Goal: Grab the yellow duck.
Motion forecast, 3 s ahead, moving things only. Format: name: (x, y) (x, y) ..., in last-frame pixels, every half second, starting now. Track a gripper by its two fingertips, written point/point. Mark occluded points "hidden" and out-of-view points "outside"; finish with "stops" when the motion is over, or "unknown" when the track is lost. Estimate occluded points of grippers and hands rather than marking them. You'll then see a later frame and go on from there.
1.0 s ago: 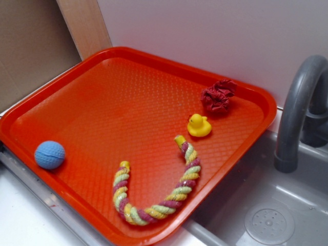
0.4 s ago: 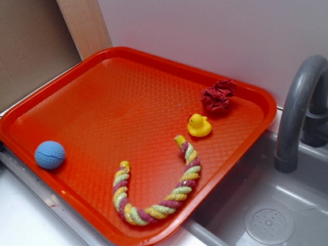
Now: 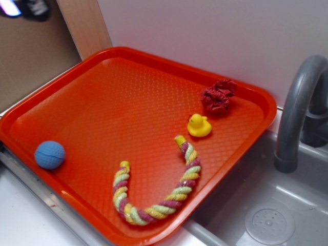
yellow rubber duck: (199, 126) (199, 126) (199, 126) (201, 127) (203, 128) (154, 91) (125, 70)
robot's right gripper: (12, 8)/(34, 9) (103, 29)/(134, 28) (152, 84)/(185, 94) (190, 124)/(221, 138) (201, 126)/(223, 138) (179, 121)/(199, 135) (95, 45)/(114, 52)

